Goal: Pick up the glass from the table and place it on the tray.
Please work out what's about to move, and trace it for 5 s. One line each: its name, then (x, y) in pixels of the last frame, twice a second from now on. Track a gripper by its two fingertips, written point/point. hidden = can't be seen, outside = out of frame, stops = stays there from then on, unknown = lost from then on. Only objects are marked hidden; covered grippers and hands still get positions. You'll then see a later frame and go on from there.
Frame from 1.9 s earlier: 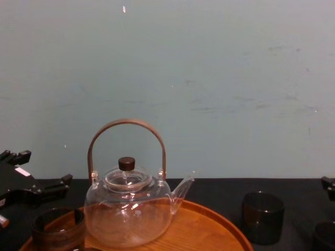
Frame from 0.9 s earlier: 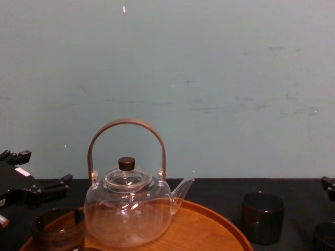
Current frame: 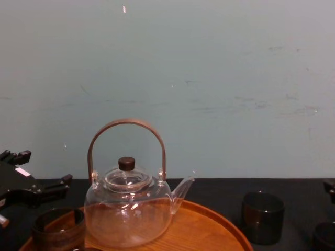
dark smoked glass: (331, 244) (331, 244) (331, 244) (331, 244) (331, 244) (331, 244) (331, 244) (331, 243) (331, 243) (331, 242) (328, 237)
right gripper: (325, 186)/(334, 167) (326, 190)/(334, 171) (324, 213)/(334, 191) (325, 230)/(334, 205) outside outside (324, 249)/(334, 224) (314, 249)/(334, 224) (313, 248)/(334, 224) (313, 248)/(334, 223) (309, 239)/(334, 214)

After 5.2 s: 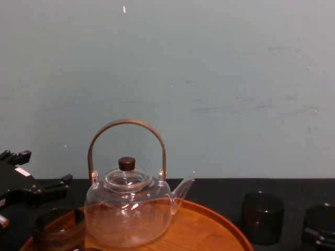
dark smoked glass: (327, 234) (308, 217) (290, 216) (273, 222) (246, 231) (215, 239) (182, 247) (158, 250) (155, 250) stops
right gripper: (306, 235)/(334, 209) (284, 218)/(319, 191) (265, 218)/(301, 187) (247, 225)/(281, 190) (219, 236)/(254, 198) (188, 247)/(222, 208) (156, 250)/(191, 224) (132, 250)/(166, 244) (125, 250)/(158, 250) (126, 250)/(163, 244) (128, 250)/(168, 239)

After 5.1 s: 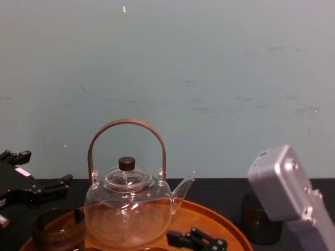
right gripper: (128, 250)/(170, 237) (161, 246)/(201, 213) (212, 241)/(251, 200) (277, 237)/(313, 205) (298, 228)/(331, 204) (281, 216)/(318, 196) (270, 213)/(305, 193) (260, 209)/(293, 190) (249, 210)/(281, 192) (246, 212)/(277, 193) (247, 211)/(278, 193)

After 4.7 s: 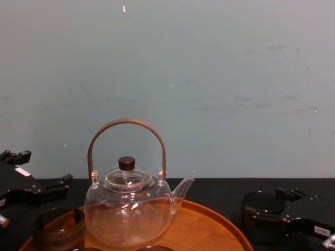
dark smoked glass: (263, 218) (263, 218) (263, 217) (263, 216) (263, 216) (263, 216) (264, 210) (258, 191) (233, 182) (206, 194) (200, 205)
right gripper: (246, 212)/(277, 193) (247, 211)/(279, 193) (247, 211)/(278, 193) (248, 210)/(277, 193) (248, 210)/(277, 193) (248, 210)/(277, 193) (249, 202)/(278, 186) (244, 183)/(273, 167) (220, 175)/(248, 156) (193, 186)/(221, 167) (186, 198)/(214, 178)

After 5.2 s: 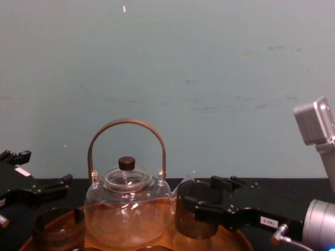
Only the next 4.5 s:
dark smoked glass: (198, 210) (199, 221) (199, 226) (197, 229) stops
right gripper: (185, 202)/(213, 182) (185, 214)/(213, 192) (185, 219)/(213, 197) (185, 220)/(215, 195) (198, 195)/(227, 171) (235, 173)/(266, 150) (272, 172)/(305, 152) (296, 178)/(331, 160) (297, 182)/(332, 164) (297, 181)/(332, 164)

